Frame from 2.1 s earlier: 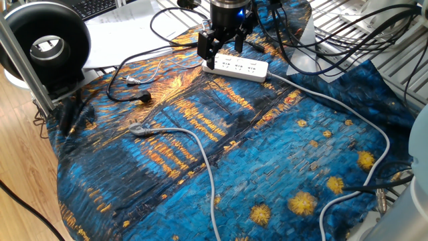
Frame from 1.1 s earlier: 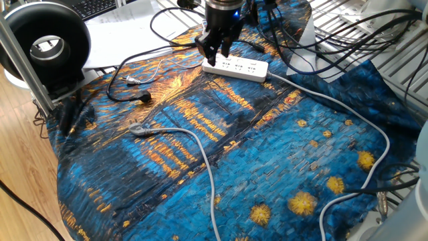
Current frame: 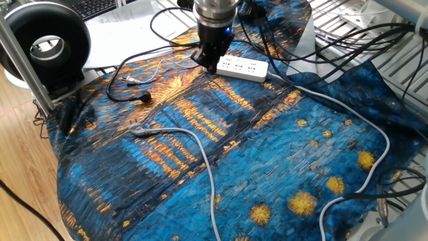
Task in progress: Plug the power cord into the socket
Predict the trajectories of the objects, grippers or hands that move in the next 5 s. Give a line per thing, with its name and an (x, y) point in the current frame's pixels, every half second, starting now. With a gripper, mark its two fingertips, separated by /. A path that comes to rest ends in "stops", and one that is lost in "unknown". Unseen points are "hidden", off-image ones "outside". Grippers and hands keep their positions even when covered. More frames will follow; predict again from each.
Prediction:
gripper: (209, 74)/(214, 70) (212, 78)/(217, 74) (215, 71)/(220, 67) (213, 68)/(218, 64) (211, 65)/(215, 61) (200, 69)/(203, 64) (181, 72)/(184, 67) (183, 75)/(185, 70) (170, 76)/(173, 71) (152, 79)/(154, 73) (148, 79)/(150, 70)

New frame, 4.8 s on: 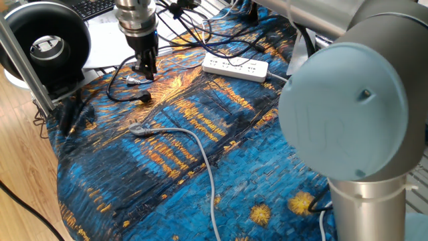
gripper: (150, 79)/(153, 73) (145, 80)/(147, 71) (141, 87)/(142, 76) (139, 91)/(139, 79) (139, 93)/(139, 81) (139, 97)/(138, 84) (140, 99)/(139, 86) stops

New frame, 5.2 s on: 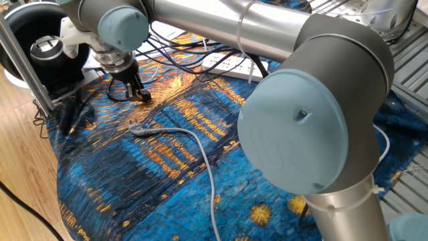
black power cord plug: (144, 97) (144, 97) (145, 94) (147, 91) (154, 85) (166, 76) (168, 75) (166, 76) (173, 69) (189, 58) (189, 57)
gripper: (142, 100)/(141, 88) (143, 101)/(142, 90) (143, 100)/(143, 93) (146, 93)/(146, 87) (155, 84)/(154, 79) (167, 75)/(165, 71) (172, 71)/(167, 68) (166, 77)/(161, 73) (178, 66)/(173, 63) (192, 56)/(187, 54) (189, 57)/(184, 54)

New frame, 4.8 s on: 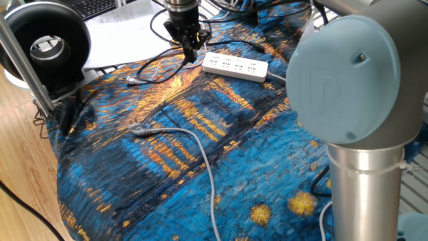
black power cord plug: (191, 57) (190, 56) (206, 49) (216, 47) (220, 49) (220, 54) (221, 54) (221, 54) (223, 56) stops
gripper: (193, 56)/(187, 54) (190, 55)/(185, 52) (203, 45)/(198, 43) (219, 44)/(213, 43) (222, 46)/(216, 45) (223, 52)/(217, 51) (224, 52)/(218, 51) (224, 52)/(218, 51) (226, 54)/(220, 53) stops

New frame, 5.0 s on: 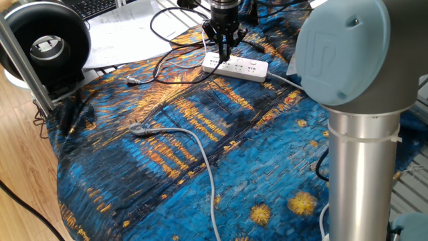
black power cord plug: (225, 57) (226, 56) (232, 58) (237, 59) stops
gripper: (227, 55)/(222, 54) (228, 55)/(223, 53) (235, 56)/(229, 54) (240, 60)/(235, 58) stops

